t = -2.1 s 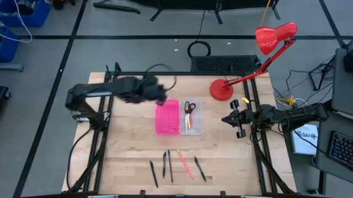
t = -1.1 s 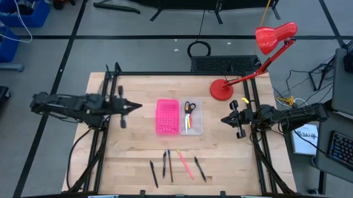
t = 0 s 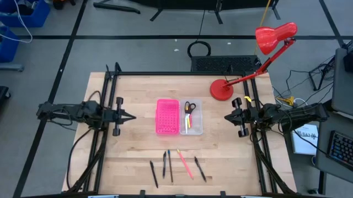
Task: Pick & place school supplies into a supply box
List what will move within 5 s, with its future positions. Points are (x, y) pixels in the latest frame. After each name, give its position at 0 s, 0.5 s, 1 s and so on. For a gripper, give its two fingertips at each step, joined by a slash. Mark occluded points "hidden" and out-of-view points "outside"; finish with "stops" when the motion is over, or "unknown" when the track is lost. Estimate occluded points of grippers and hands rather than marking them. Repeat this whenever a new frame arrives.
robot's right gripper: (225, 116)/(225, 116) (224, 110)/(224, 110) (218, 114)/(218, 114) (195, 137)/(195, 137) (190, 172)/(190, 172) (199, 173)/(201, 171) (193, 175)/(198, 171) (200, 178)/(204, 173) (201, 171)/(205, 168) (205, 176)/(209, 174) (215, 176)/(218, 173)

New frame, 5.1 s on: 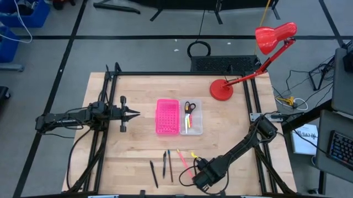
black pen: (200, 169) (200, 169) hidden hidden hidden hidden (191, 131) (188, 114) (191, 117) (191, 119) (191, 121)
robot's right gripper: (215, 175)/(218, 172) (213, 172)/(215, 169) (205, 167)/(208, 164) (208, 172)/(210, 169) (208, 170)/(209, 168) (202, 164)/(203, 163) (190, 131)/(190, 130) (186, 113)/(186, 113) (190, 118)/(191, 118) (190, 118)/(192, 117) (189, 111)/(191, 109)

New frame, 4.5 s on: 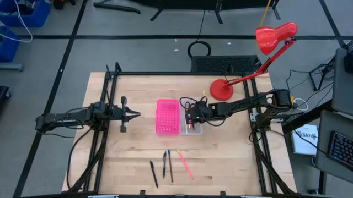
robot's left gripper: (141, 113)/(141, 115) (140, 113)/(141, 114) (140, 110)/(140, 112) (137, 104)/(137, 105) (139, 109)/(139, 110) (139, 105)/(139, 106) (143, 112)/(143, 112) (148, 132)/(148, 132) (150, 175)/(150, 175) (163, 184)/(163, 184) (162, 181)/(165, 181)
robot's right gripper: (190, 118)/(192, 117) (189, 111)/(191, 109) (210, 96)/(211, 93) (216, 102)/(216, 102) (221, 111)/(221, 111) (219, 119)/(219, 119) (220, 119)/(220, 119) (220, 119)/(220, 119) (221, 120)/(221, 120) (224, 121)/(224, 121) (224, 120)/(224, 120)

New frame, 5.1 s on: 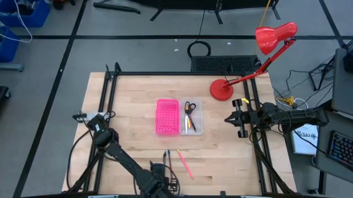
black pen: (154, 174) (154, 174) (154, 174) hidden (157, 172) (158, 167) hidden hidden hidden (183, 115) (182, 116)
robot's left gripper: (159, 181)/(164, 182) (152, 178)/(158, 178) (152, 177)/(158, 178) (153, 178)/(157, 179) (158, 175)/(159, 175) (155, 172)/(156, 172) (182, 143)/(182, 144) (185, 113)/(186, 113) (185, 117)/(186, 117) (185, 117)/(188, 118) (181, 111)/(185, 114)

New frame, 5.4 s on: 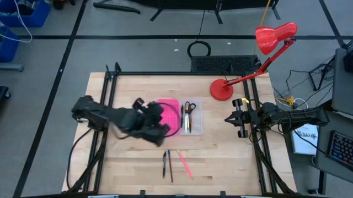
robot's left gripper: (160, 108)/(161, 109) (152, 112)/(152, 112) (155, 116)/(155, 117) (140, 122)/(140, 122) (135, 130)/(135, 130) (138, 122)/(138, 123) stops
robot's right gripper: (224, 120)/(224, 120) (222, 121)/(222, 121) (223, 118)/(223, 118) (222, 108)/(222, 108) (221, 106)/(221, 106) (220, 103)/(220, 103) (196, 114)/(196, 114) (169, 137)/(169, 137) (171, 144)/(172, 142) (173, 149)/(178, 145) (177, 152)/(181, 148)

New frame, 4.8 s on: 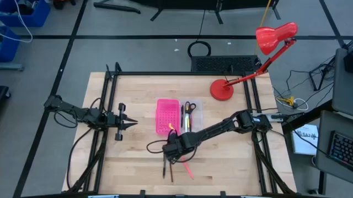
pink pen: (185, 164) (186, 163) (187, 151) (187, 137) (188, 122) (189, 117) (192, 118) (193, 120) stops
robot's right gripper: (176, 152)/(180, 147) (177, 153)/(181, 148) (184, 150)/(184, 149) (176, 150)/(177, 149) (171, 118)/(172, 118) (184, 102)/(185, 102) (188, 102)/(188, 102) (189, 105)/(191, 105) (186, 106)/(190, 105) (189, 107)/(193, 105) (184, 99)/(188, 96)

